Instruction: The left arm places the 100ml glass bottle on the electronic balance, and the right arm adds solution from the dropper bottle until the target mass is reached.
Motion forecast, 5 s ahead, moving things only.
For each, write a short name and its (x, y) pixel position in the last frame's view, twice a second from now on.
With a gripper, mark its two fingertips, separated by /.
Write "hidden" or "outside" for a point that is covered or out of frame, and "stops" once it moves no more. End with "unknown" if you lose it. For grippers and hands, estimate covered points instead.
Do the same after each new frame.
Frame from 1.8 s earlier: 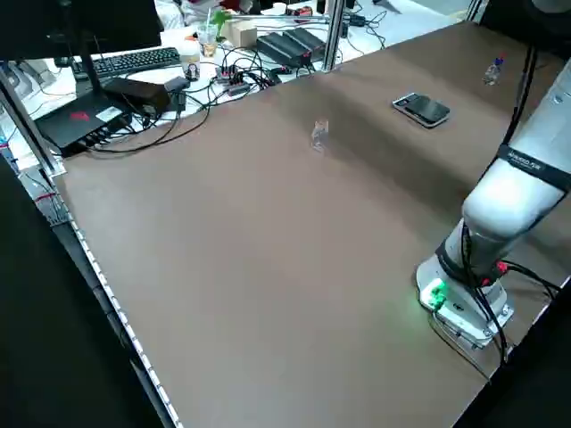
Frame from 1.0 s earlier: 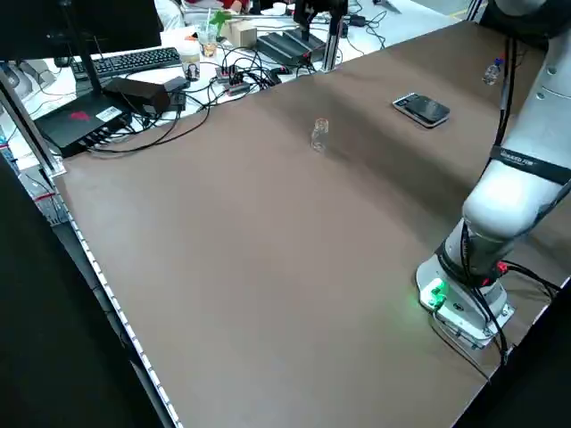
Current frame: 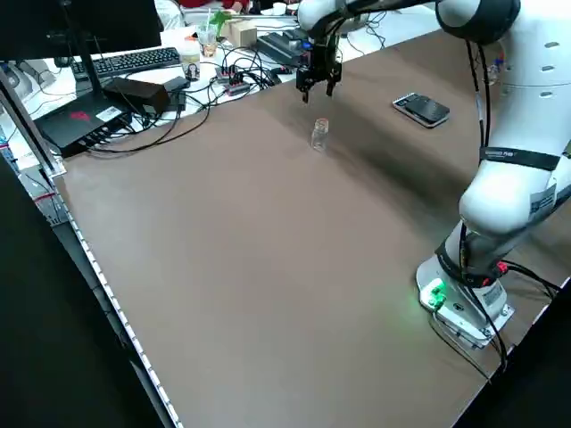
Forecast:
clear glass bottle: (319, 135) (319, 135) (319, 135) (319, 135) (319, 135) (319, 135) (337, 116) (359, 102) (387, 99) (415, 96) (423, 97)
left gripper: (305, 102)/(329, 95) (308, 113)/(329, 107) (310, 125)/(328, 118) (312, 130)/(328, 124) (314, 131)/(327, 125) (315, 132)/(327, 127) (333, 113)/(345, 108) (355, 98)/(368, 94) (385, 94)/(396, 89) (415, 89)/(425, 85) (424, 91)/(434, 86)

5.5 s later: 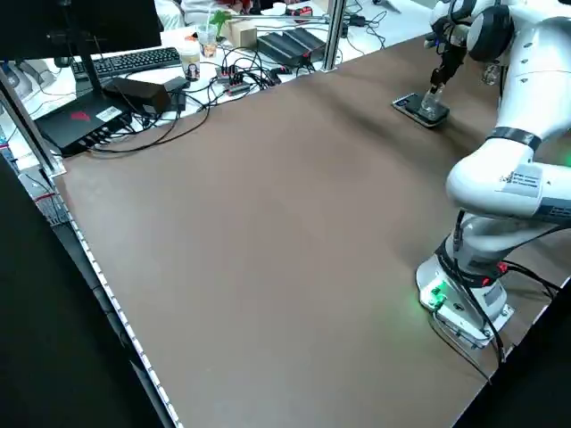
dropper with red bulb: (495, 67) (495, 67) (495, 67) (495, 67) (495, 67) (495, 67) (495, 67) (495, 67) (494, 50) (492, 34) (484, 33)
left gripper: (432, 93)/(441, 87) (428, 85)/(439, 78) (424, 77)/(438, 68) (421, 70)/(437, 60) outside outside outside outside outside outside outside
right gripper: outside outside outside outside outside outside (499, 53)/(510, 56) (498, 56)/(505, 58) (498, 37)/(505, 40) (497, 18)/(503, 21) (489, 18)/(495, 21)

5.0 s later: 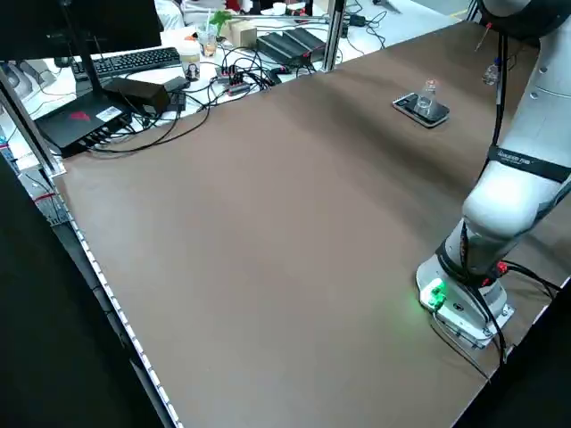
dropper with red bulb: (484, 33) (477, 33) (469, 32) (462, 33) (453, 42) (447, 51) (445, 55) (443, 58) stops
right gripper: (489, 18)/(495, 21) (481, 18)/(488, 21) (474, 18)/(481, 21) (466, 19)/(473, 21) (457, 29)/(465, 31) (450, 37)/(457, 40) (449, 41)/(456, 44) (447, 45)/(454, 48) stops

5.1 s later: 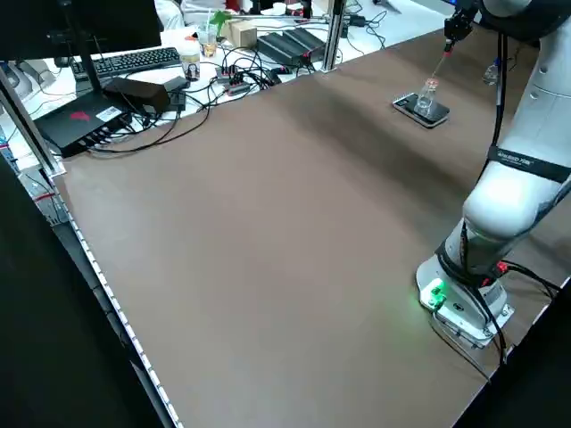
dropper with red bulb: (443, 61) (444, 54) (446, 48) (461, 39) (479, 29) (493, 23) (495, 35) (497, 47) (497, 56) (496, 63) (495, 67)
right gripper: (446, 47)/(451, 49) (448, 41)/(454, 43) (450, 34)/(457, 36) (466, 24)/(472, 27) (483, 14)/(490, 17) (497, 9)/(504, 11) (499, 21)/(505, 24) (501, 33)/(507, 36) (501, 43)/(507, 46) (499, 51)/(505, 54) (498, 56)/(504, 59)

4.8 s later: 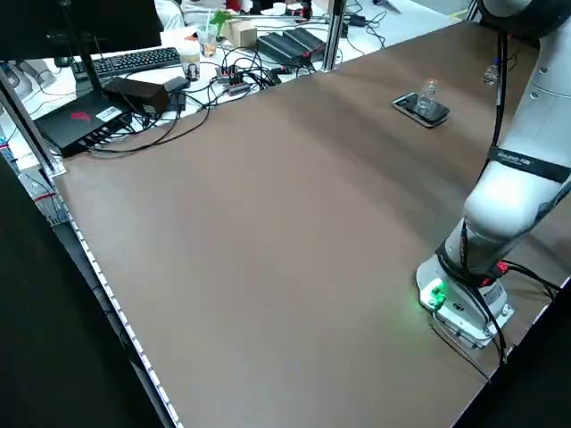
right gripper: (498, 56)/(504, 59) (498, 56)/(504, 59) (497, 56)/(505, 59) (497, 55)/(507, 59) (497, 53)/(508, 57) (498, 51)/(510, 56) (500, 44)/(512, 49) (502, 36)/(515, 40) outside outside outside

